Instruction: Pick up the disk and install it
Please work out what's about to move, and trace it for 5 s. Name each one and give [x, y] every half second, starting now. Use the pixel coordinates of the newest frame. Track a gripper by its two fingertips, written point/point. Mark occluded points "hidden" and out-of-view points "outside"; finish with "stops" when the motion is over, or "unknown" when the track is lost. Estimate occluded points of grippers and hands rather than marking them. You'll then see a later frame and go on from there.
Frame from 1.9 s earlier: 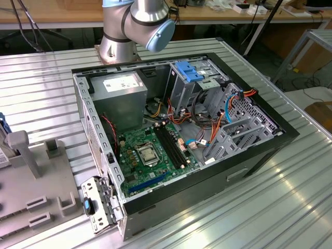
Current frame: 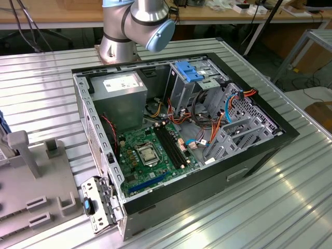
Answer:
hard drive in blue caddy: [4, 139] [3, 137] [3, 136] [3, 135] [3, 134] [2, 133] [2, 132] [2, 131] [2, 130] [1, 126] [1, 123]

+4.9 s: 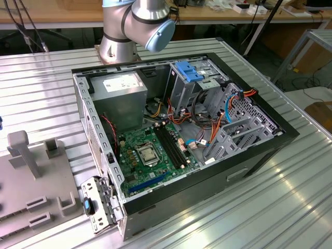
hard drive in blue caddy: [1, 123] hidden hidden hidden hidden hidden hidden hidden [1, 81] [2, 74] [5, 62]

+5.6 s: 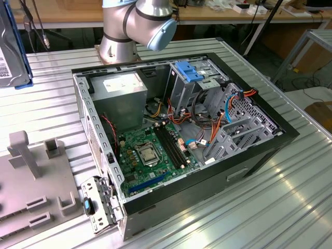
hard drive in blue caddy: [7, 48] [13, 45] [19, 42] [28, 40] [36, 39] [45, 38] [55, 37] [68, 36] [80, 36] [91, 37] [99, 38]
gripper: outside outside outside outside [1, 5]/[2, 15] [15, 5]/[16, 14] [31, 6]/[34, 14] [45, 6]/[49, 14] [56, 7]/[60, 15] [72, 8]/[76, 16] [83, 9]/[88, 16]

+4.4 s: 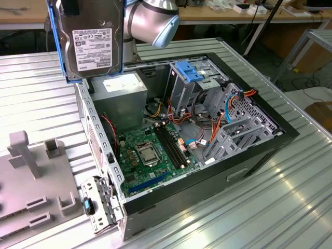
hard drive in blue caddy: [90, 36] [97, 37] [105, 39] [113, 40] [120, 41] [125, 46] [135, 50] [147, 53] [153, 55] [158, 58] [164, 61]
gripper: [69, 8]/[73, 16] [82, 8]/[87, 16] [85, 11]/[90, 19] [100, 13]/[106, 21] [104, 16]/[109, 23] [107, 21]/[113, 30] [116, 29]/[122, 37] [133, 30]/[140, 38] [138, 33]/[145, 41] [147, 37]/[154, 45] [154, 38]/[162, 47]

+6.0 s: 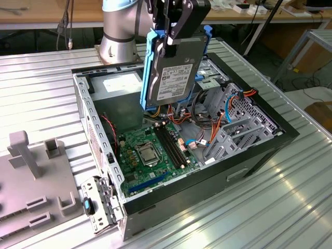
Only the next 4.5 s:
hard drive in blue caddy: [174, 68] [174, 68] [174, 68] [178, 68] [187, 67] [196, 66] [204, 69] [211, 73] [218, 77] [225, 81]
gripper: [162, 47]/[169, 56] [162, 47]/[169, 56] [162, 47]/[169, 56] [162, 47]/[170, 56] [172, 46]/[180, 55] [184, 45]/[193, 53] [196, 49]/[205, 57] [202, 55]/[211, 64] [211, 60]/[221, 70] [221, 61]/[231, 70]

